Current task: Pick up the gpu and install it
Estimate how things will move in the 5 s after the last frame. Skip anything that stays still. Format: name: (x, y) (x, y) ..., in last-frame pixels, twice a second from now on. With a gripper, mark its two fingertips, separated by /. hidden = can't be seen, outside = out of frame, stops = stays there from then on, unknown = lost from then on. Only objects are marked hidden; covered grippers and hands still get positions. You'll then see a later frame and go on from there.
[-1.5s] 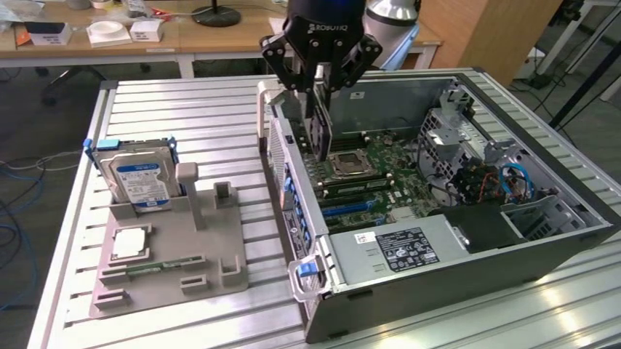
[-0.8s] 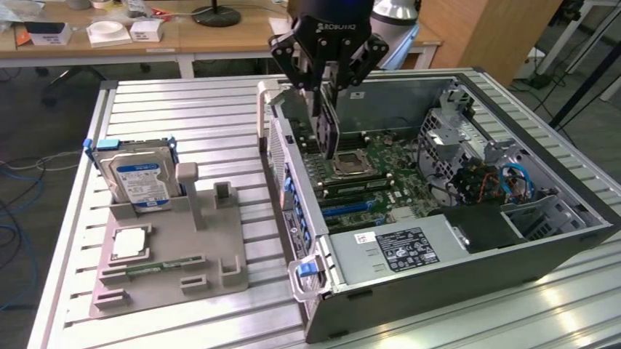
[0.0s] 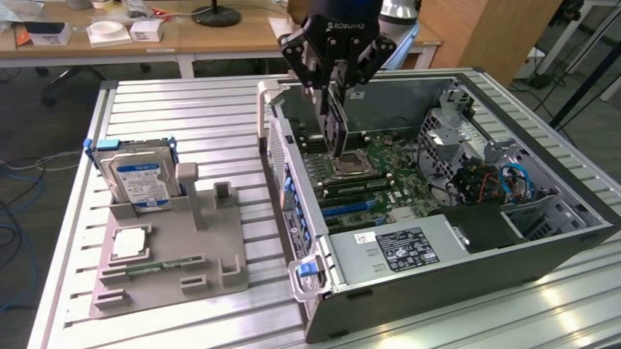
graphics card with black cooler: (333, 114) (337, 114) (341, 113) (345, 112) (349, 111) (352, 110) (356, 109) (359, 108) (362, 107) (365, 106) (368, 105)
gripper: (333, 109)/(321, 110) (338, 108)/(326, 109) (342, 107)/(330, 108) (345, 107)/(334, 107) (349, 106)/(337, 107) (352, 105)/(340, 106) (355, 104)/(344, 105) (359, 103)/(347, 104) (362, 102)/(351, 103) (366, 102)/(354, 103) (369, 101)/(358, 102)

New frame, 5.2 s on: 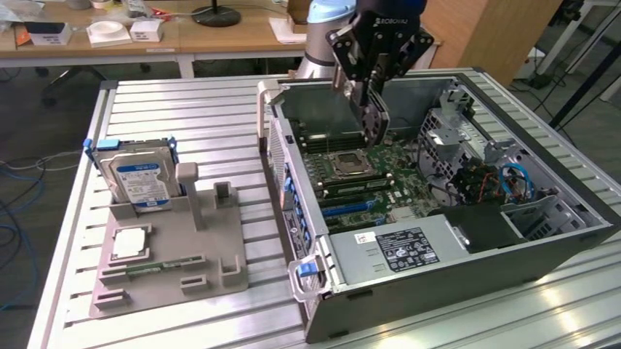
graphics card with black cooler: (370, 105) (372, 103) (375, 102) (377, 101) (380, 100) (383, 99) (385, 98) (387, 97) (390, 96) stops
gripper: (370, 100)/(359, 101) (373, 100)/(362, 101) (375, 99)/(365, 100) (378, 98)/(368, 99) (382, 98)/(371, 99) (386, 97)/(375, 98) (389, 96)/(378, 97) (392, 96)/(382, 97) (395, 95)/(385, 96) (397, 94)/(387, 96) (400, 94)/(390, 95)

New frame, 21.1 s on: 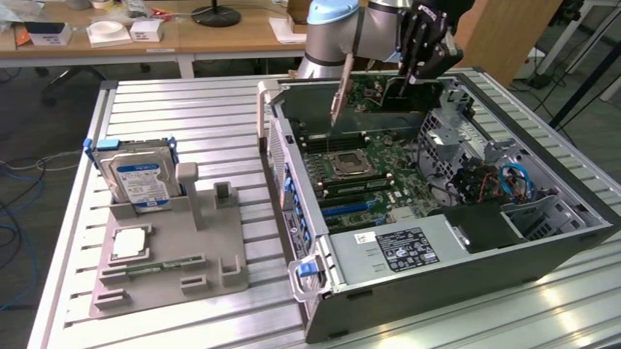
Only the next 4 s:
graphics card with black cooler: (386, 92) (386, 93) (386, 93) (386, 94) (386, 94) (384, 99) (382, 104) (380, 110) (377, 113)
gripper: (400, 87)/(405, 94) (400, 88)/(405, 94) (400, 88)/(405, 94) (400, 88)/(405, 94) (400, 89)/(404, 96) (398, 93)/(403, 100) (396, 98)/(401, 105) (392, 104)/(397, 110) (390, 109)/(395, 116)

